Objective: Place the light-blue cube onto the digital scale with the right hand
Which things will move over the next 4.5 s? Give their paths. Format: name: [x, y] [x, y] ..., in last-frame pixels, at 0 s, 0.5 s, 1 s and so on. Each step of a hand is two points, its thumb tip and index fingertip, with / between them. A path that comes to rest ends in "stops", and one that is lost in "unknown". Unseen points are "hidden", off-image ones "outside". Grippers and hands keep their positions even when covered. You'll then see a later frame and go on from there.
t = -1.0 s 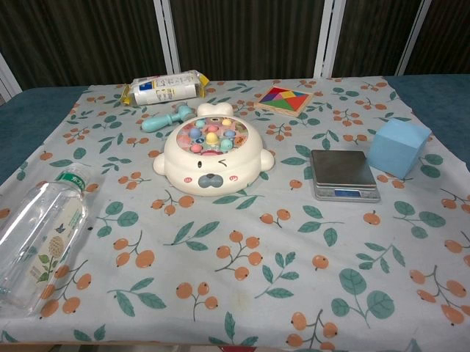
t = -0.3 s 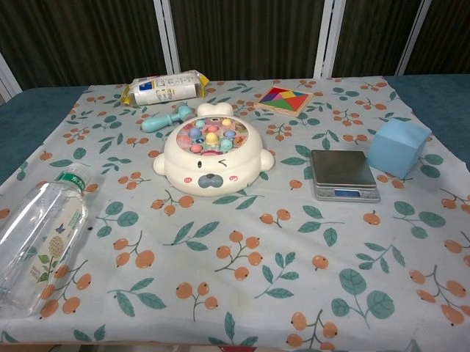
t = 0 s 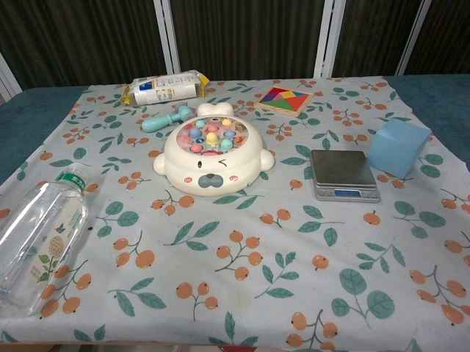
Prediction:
light-blue cube: [398, 147] [398, 147] [398, 147] [398, 147] [393, 136] [370, 135] [352, 136] [347, 150] stops
right robot hand: outside [433, 150]/[398, 87] [405, 162]/[372, 105] [397, 168]/[371, 125] [389, 155]/[375, 117] [366, 156]/[348, 115] [349, 155]/[333, 115] [349, 165]/[319, 100] [364, 160]/[327, 90] outside

